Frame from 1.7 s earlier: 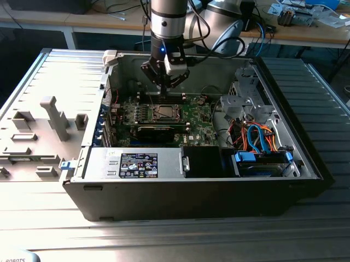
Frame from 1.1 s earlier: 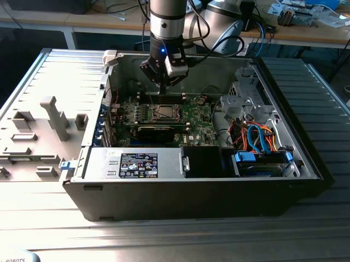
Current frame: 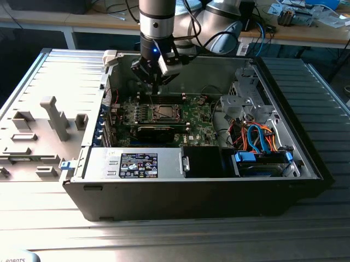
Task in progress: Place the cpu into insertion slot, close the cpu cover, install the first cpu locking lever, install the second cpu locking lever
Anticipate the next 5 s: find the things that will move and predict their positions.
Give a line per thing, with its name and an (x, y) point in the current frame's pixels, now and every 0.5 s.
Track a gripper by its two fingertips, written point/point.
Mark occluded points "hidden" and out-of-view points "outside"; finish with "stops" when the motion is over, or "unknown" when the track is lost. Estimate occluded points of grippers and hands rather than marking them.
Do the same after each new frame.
metal CPU locking lever: (150, 97) (150, 97) (150, 97) (150, 97) (151, 97) (151, 97) (151, 97) (151, 96) (154, 96) (160, 97) (165, 98)
gripper: (155, 94)/(155, 94) (147, 94)/(147, 94) (143, 93)/(142, 93) (143, 90)/(143, 90) (145, 90)/(145, 90) (147, 90)/(147, 90) (147, 90)/(147, 90) (148, 90)/(148, 90) (151, 90)/(151, 90) stops

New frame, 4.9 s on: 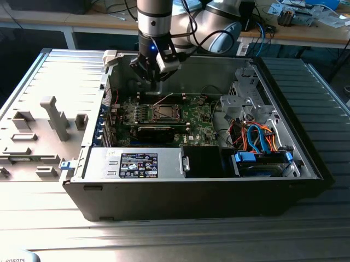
gripper: (154, 91)/(154, 91) (154, 91)/(154, 91) (155, 92)/(155, 92) (155, 92)/(155, 92) (155, 92)/(155, 92) (155, 91)/(155, 91) (156, 93)/(155, 93) (156, 95)/(156, 95) (156, 97)/(156, 97) (156, 99)/(156, 99) (157, 101)/(157, 101)

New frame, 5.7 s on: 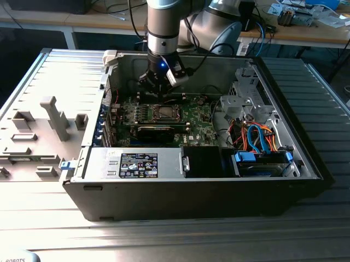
gripper: (161, 103)/(161, 103) (163, 103)/(163, 103) (165, 104)/(165, 104) (167, 105)/(167, 105) (170, 105)/(170, 105) stops

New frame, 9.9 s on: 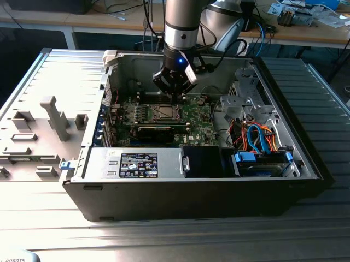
gripper: (174, 104)/(174, 104) (174, 104)/(174, 104) (174, 104)/(174, 104) (174, 106)/(174, 106) (174, 111)/(174, 111) (174, 116)/(174, 116) (169, 116)/(169, 116) (166, 117)/(166, 117) (165, 118)/(164, 118) (163, 119)/(163, 119) (159, 122)/(158, 122)

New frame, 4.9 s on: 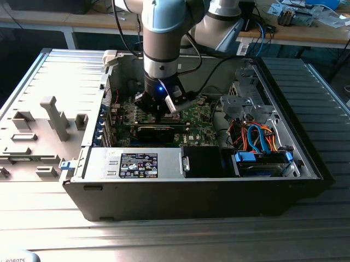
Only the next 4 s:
gripper: (159, 121)/(159, 121) (155, 122)/(155, 122) (153, 121)/(153, 121) (153, 121)/(153, 121) (153, 121)/(152, 121) (152, 121)/(152, 121) (152, 119)/(152, 119) (152, 114)/(152, 115) (152, 110)/(152, 110)

